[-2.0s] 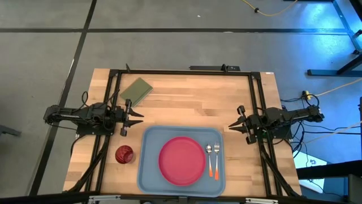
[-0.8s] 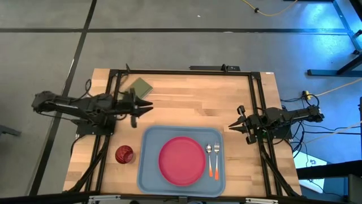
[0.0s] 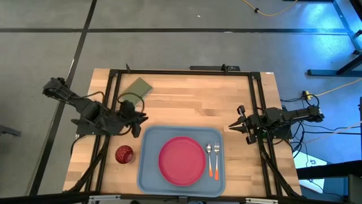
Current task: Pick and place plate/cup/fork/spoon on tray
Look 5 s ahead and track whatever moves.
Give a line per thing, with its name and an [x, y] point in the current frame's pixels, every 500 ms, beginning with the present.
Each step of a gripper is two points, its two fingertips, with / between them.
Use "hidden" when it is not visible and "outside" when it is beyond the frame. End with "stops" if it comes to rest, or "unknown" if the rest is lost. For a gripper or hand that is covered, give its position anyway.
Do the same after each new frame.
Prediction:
red translucent cup: [124, 155] [124, 155] [124, 155] [124, 155] [124, 155] [124, 155] [124, 155] [124, 156] [140, 148] [149, 143] [150, 142]
robot's left gripper: [147, 115]/[148, 118] [139, 140]/[140, 143] [123, 145]/[124, 148] [124, 145]/[124, 148] [127, 144]/[127, 147] [129, 144]/[129, 148] [130, 145]/[129, 149] [128, 149]/[128, 149] [136, 139]/[136, 139] [148, 132]/[148, 132] [150, 134]/[150, 134]

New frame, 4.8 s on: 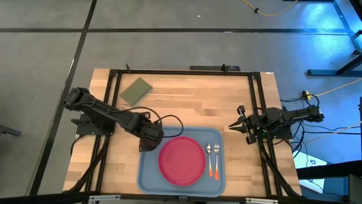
robot's left gripper: [150, 134]/[150, 134] [151, 134]/[151, 135] [151, 134]/[151, 135] [151, 132]/[152, 134] [151, 131]/[152, 135] [152, 128]/[152, 132] [145, 136]/[145, 139] [140, 125]/[139, 129] [146, 133]/[144, 137] [152, 133]/[150, 137] [151, 132]/[150, 135]

